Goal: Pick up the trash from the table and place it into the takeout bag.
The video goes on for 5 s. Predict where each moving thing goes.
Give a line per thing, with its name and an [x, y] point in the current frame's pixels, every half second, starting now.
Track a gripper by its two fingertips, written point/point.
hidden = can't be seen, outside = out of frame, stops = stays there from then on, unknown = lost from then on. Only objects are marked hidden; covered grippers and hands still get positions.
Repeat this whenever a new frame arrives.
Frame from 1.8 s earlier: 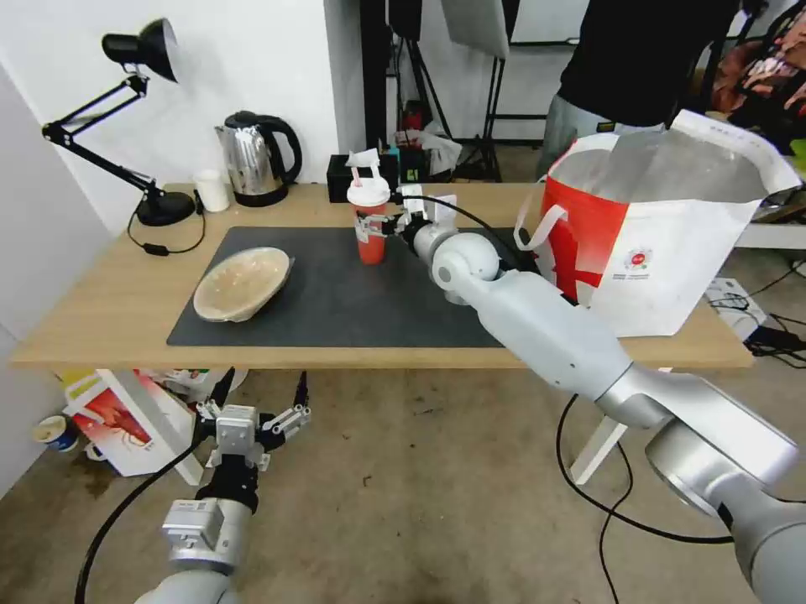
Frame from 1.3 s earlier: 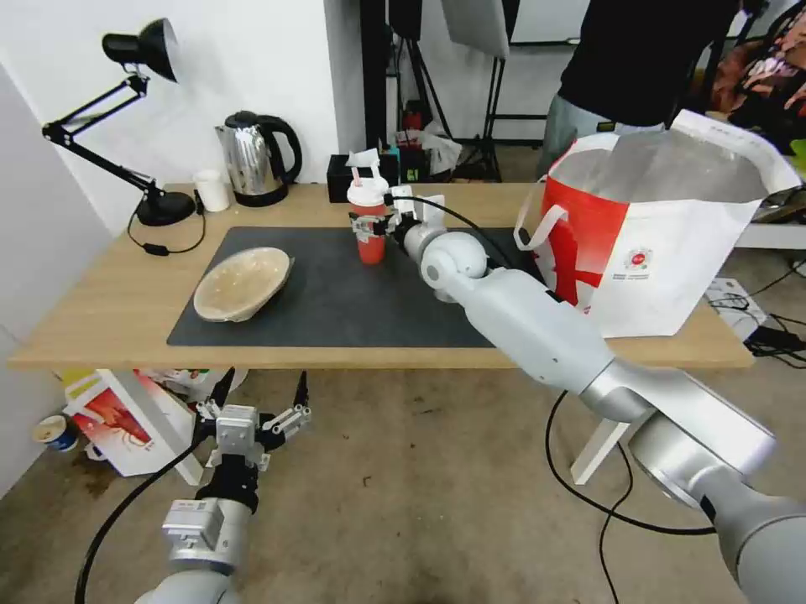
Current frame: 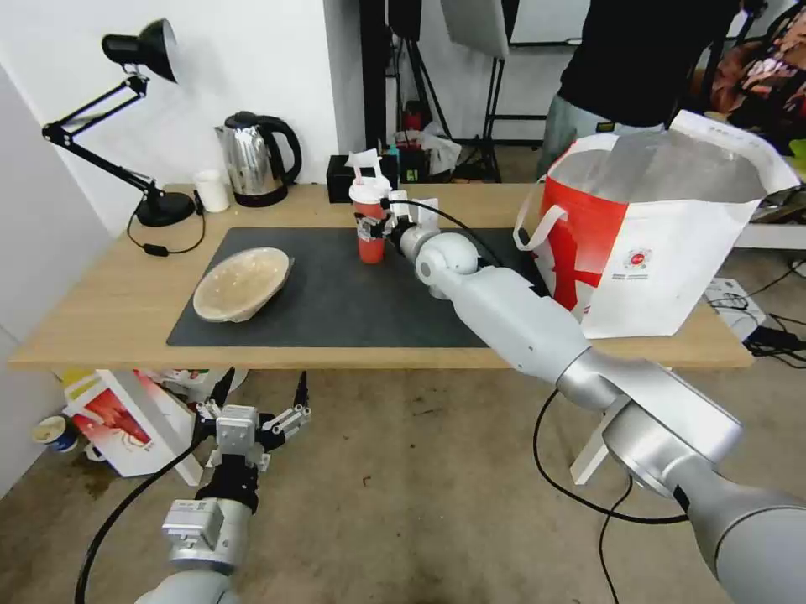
red drink cup with white lid and straw: [370, 223] [371, 209] [380, 142] [431, 80] [522, 78] [613, 76] [673, 83] [681, 106] [667, 137] [654, 167] [642, 177]
robot's right gripper: [378, 213]/[356, 216] [369, 213]/[361, 214] [372, 129]/[368, 130] [433, 66]/[428, 67] [549, 76]/[544, 77] [633, 66]/[627, 67] [677, 67]/[671, 67] [680, 97]/[675, 97] [665, 140]/[660, 140] [676, 151]/[641, 156] [701, 144]/[636, 157]

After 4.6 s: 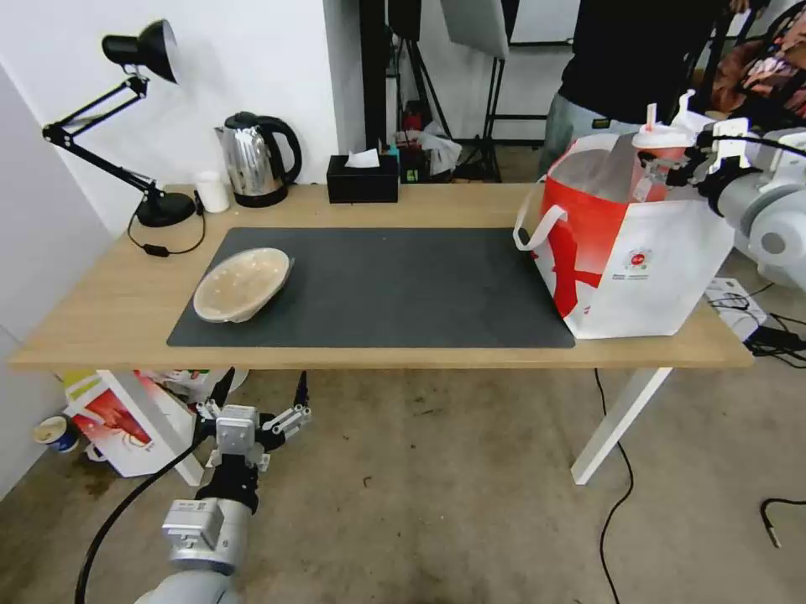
red drink cup with white lid and straw: [651, 174] [640, 178] [629, 182] [631, 187] [632, 193] [616, 197] hidden hidden hidden hidden hidden
robot's right gripper: [682, 147]/[641, 153] [702, 143]/[636, 156] [701, 138]/[636, 153] [709, 153]/[643, 164] [716, 158]/[649, 170] [684, 150]/[627, 177] [704, 130]/[646, 166] [727, 84]/[672, 140] [712, 70]/[675, 140] [715, 67]/[673, 134] [728, 52]/[666, 107]

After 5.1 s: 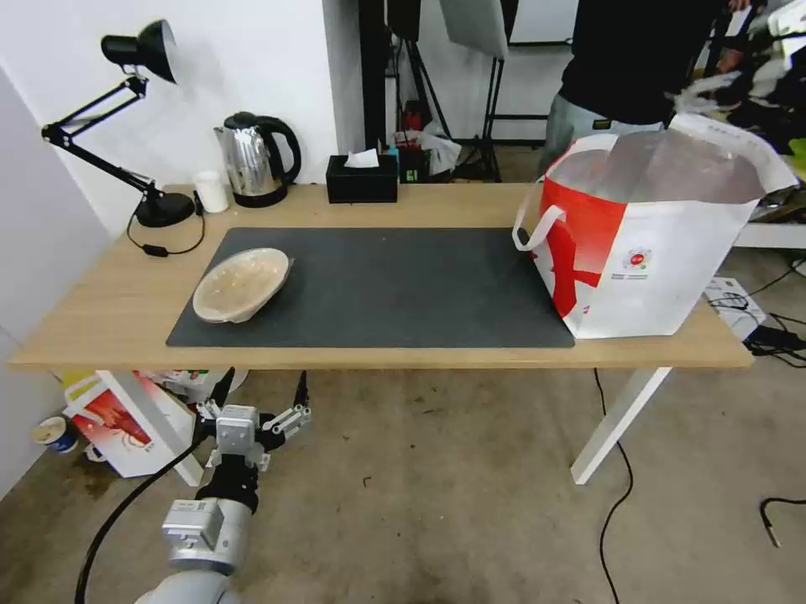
robot's right gripper: [722, 41]/[653, 83] outside outside [702, 97]/[614, 89] [623, 202]/[543, 205] [609, 278]/[533, 277] [655, 312]/[573, 302] [654, 329]/[571, 318] [633, 345]/[551, 335] [611, 363]/[533, 355] [597, 365]/[520, 362]

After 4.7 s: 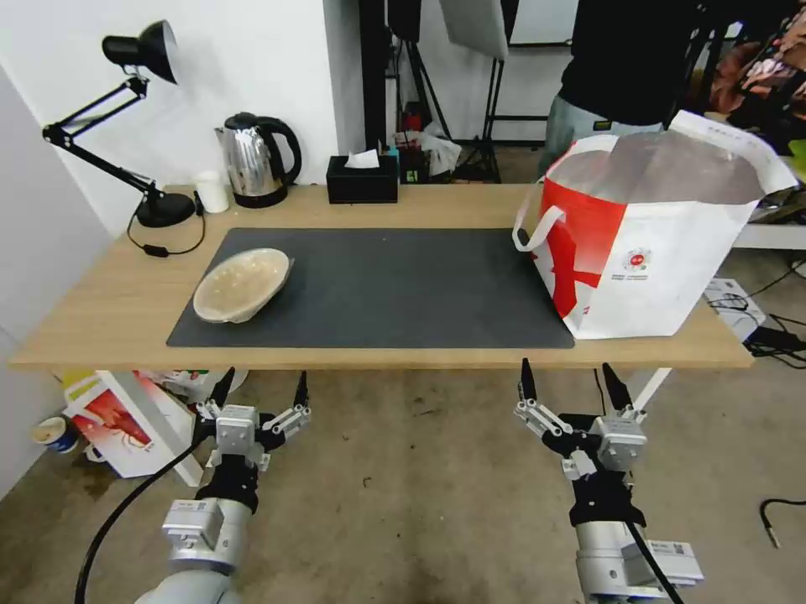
robot's left gripper: [236, 371]/[303, 375] [236, 371]/[303, 375] [236, 371]/[303, 375] [236, 371]/[303, 375] [236, 371]/[303, 375] [236, 371]/[303, 375] [236, 371]/[303, 375] [235, 371]/[303, 375] [211, 372]/[275, 362] [203, 372]/[258, 350] [212, 366]/[255, 337]
robot's right gripper: [604, 364]/[527, 359] [594, 366]/[517, 364] [588, 370]/[512, 371] stops

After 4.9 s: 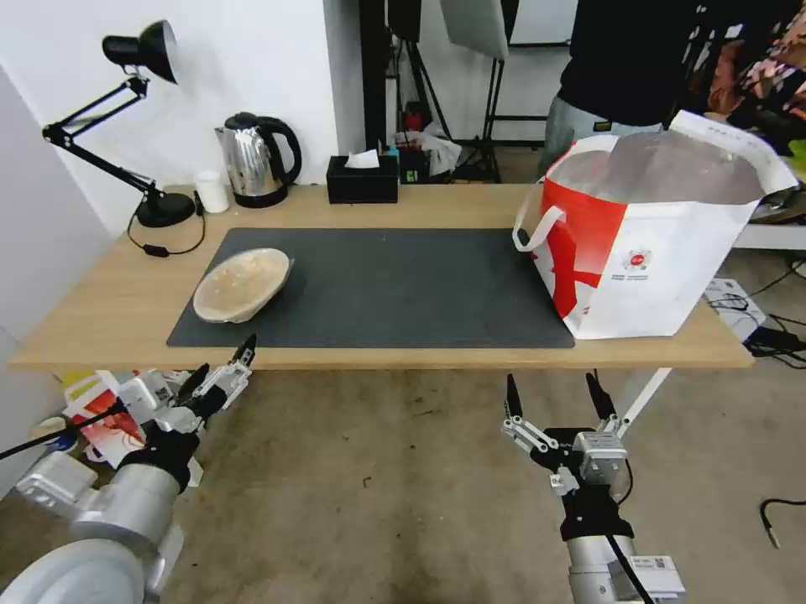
robot's left gripper: [210, 367]/[254, 339] [207, 359]/[243, 327] [189, 341]/[208, 300] [168, 325]/[174, 279] [165, 330]/[167, 279] [180, 338]/[188, 287] [182, 327]/[191, 278] [189, 322]/[199, 273] [197, 323]/[209, 276] [201, 325]/[214, 279] [204, 326]/[219, 281]

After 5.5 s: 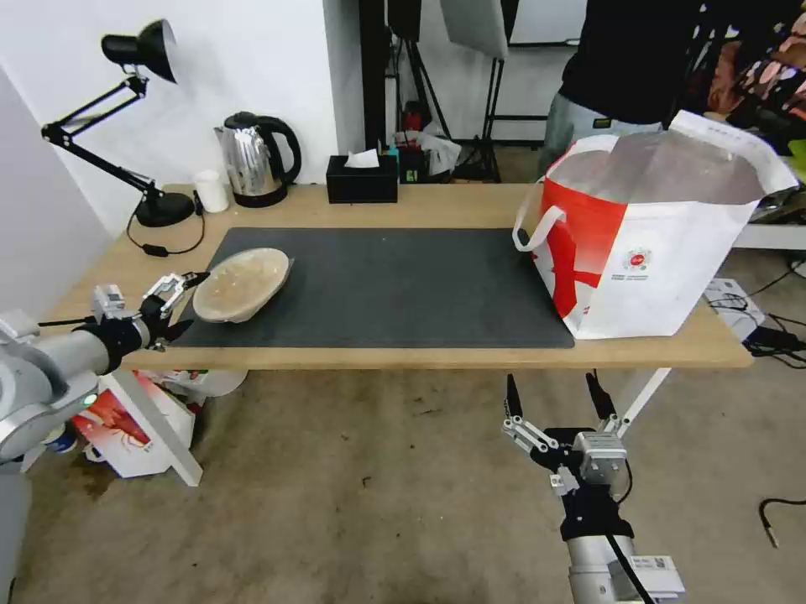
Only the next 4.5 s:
robot's left gripper: [193, 321]/[209, 276] [187, 321]/[203, 276] [182, 323]/[199, 279] [187, 321]/[204, 277] [189, 324]/[207, 281] [193, 324]/[211, 281] [201, 325]/[218, 282] [206, 324]/[223, 282] [221, 322]/[238, 281] [231, 320]/[248, 279]

